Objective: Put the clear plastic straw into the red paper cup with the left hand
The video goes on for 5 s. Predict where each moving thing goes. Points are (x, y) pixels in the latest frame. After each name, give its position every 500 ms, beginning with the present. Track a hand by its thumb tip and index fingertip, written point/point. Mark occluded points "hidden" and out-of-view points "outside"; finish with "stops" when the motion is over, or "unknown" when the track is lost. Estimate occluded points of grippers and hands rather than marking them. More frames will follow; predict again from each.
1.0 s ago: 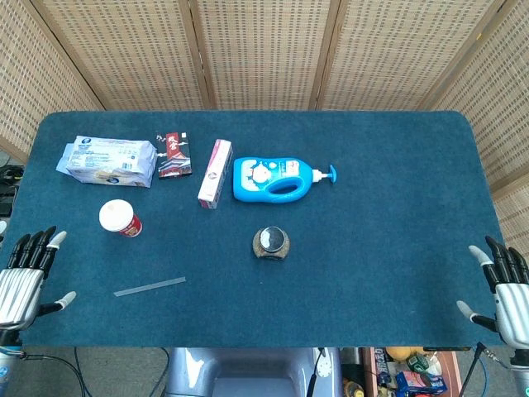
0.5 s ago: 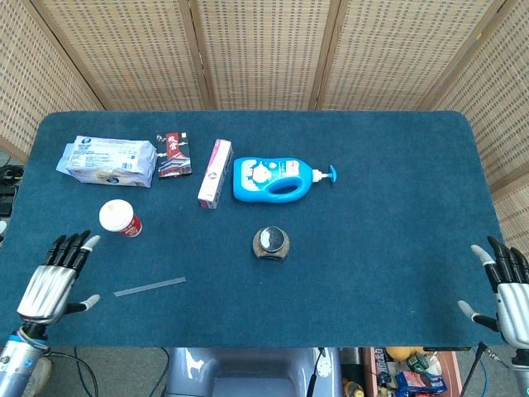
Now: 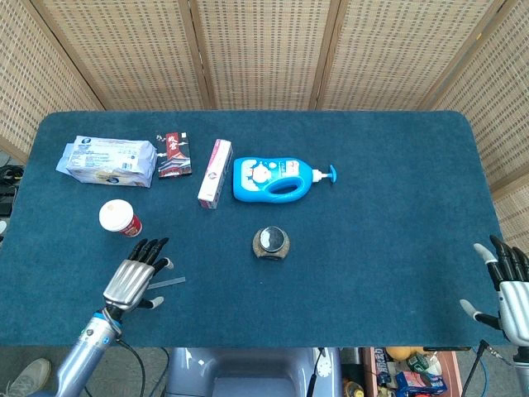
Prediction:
clear plastic straw: (150, 287) (150, 287) (150, 287) (150, 287) (149, 288) (151, 280) (171, 268) (129, 230) (90, 187) stops
left robot hand: (162, 299)/(172, 266) (175, 289)/(180, 270) (177, 287)/(181, 272) (179, 288)/(181, 276) (177, 288)/(179, 278) (177, 285)/(179, 280) (196, 277)/(198, 270) (151, 231)/(152, 226) (92, 191)/(92, 185) (84, 186)/(84, 178) (90, 186)/(88, 178)

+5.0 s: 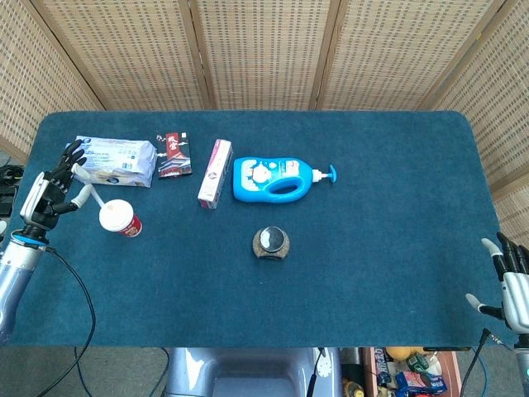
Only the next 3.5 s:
clear plastic straw: (91, 189) (95, 187) (97, 187) (98, 188) (102, 193) (109, 203) (111, 207) (111, 207)
left robot hand: (90, 186)/(88, 178) (94, 184)/(94, 177) (97, 184)/(97, 176) (98, 185)/(97, 177) (101, 188)/(100, 182) (106, 193)/(105, 187) (106, 196)/(97, 165) (105, 220)/(84, 161)

